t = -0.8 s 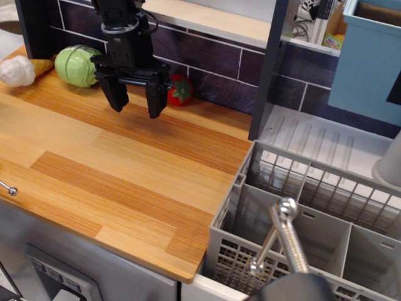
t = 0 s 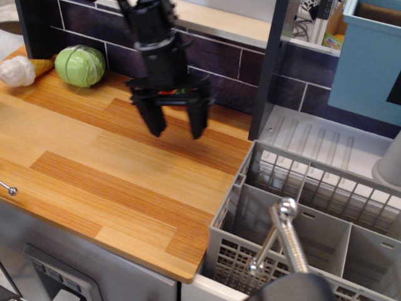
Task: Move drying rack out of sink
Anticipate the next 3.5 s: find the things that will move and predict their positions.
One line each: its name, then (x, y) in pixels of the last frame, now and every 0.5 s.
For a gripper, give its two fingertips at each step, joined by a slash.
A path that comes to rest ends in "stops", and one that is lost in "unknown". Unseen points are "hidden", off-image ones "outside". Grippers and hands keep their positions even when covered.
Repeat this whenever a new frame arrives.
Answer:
grey plastic drying rack: (321, 248) (321, 248) (321, 248) (325, 250) (333, 256) (348, 252) (330, 196) (257, 146)
black robot gripper: (157, 135)/(197, 138) (238, 170)/(288, 173) (290, 193)/(345, 198) (293, 205)/(336, 212) (303, 210)/(324, 214) (316, 201)/(329, 204) (297, 133)/(312, 137) (212, 73)/(227, 76)

